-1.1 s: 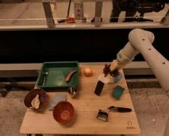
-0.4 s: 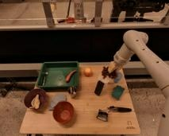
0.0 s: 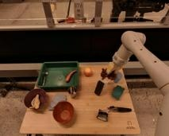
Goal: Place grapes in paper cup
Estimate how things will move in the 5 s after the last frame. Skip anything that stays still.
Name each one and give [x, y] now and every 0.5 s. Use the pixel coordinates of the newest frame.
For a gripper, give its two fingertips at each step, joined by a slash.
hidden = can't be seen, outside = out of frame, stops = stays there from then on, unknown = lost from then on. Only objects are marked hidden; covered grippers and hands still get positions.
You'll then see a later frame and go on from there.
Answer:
bunch of dark red grapes: [108, 75] [113, 81] [121, 85] stops
white paper cup: [104, 80] [108, 83] [111, 83] stops
black and gray eraser block: [99, 88] [96, 94] [95, 103] stops
robot's right gripper: [117, 71]/[103, 73] [116, 71]/[102, 74] [116, 71]/[101, 71] [116, 70]/[102, 70] stops

